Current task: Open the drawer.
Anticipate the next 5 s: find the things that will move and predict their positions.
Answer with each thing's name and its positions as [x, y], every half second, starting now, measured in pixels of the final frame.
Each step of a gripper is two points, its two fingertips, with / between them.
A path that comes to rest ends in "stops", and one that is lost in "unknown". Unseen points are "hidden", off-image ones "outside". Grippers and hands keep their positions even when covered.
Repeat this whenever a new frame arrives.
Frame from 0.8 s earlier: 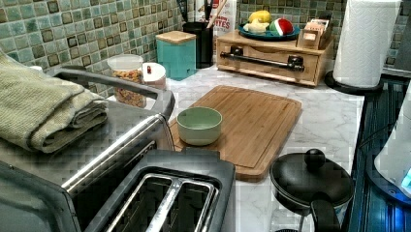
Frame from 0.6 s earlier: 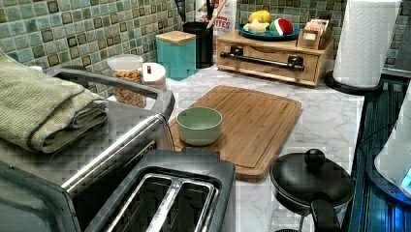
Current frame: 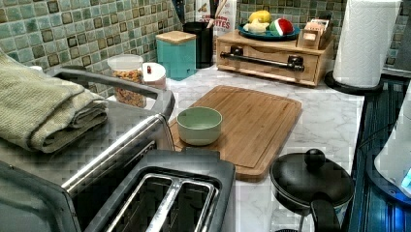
black robot gripper: [180, 21]/[213, 19] [190, 29]/[210, 26] [209, 33]/[225, 27] [229, 39]/[245, 31] [242, 48]/[257, 40] [242, 54]/[256, 45] [239, 58]/[253, 47] [238, 65]/[251, 54] [239, 74]/[252, 62] [238, 76]/[253, 65] [234, 77]/[253, 68]

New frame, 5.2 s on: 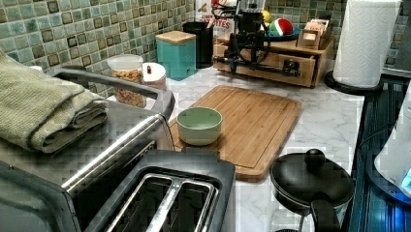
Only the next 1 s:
wooden drawer with black handle: [268, 60] [257, 70] [252, 73]
black robot gripper: [232, 77]/[253, 69] [214, 90]/[235, 82] [207, 94]/[229, 87]

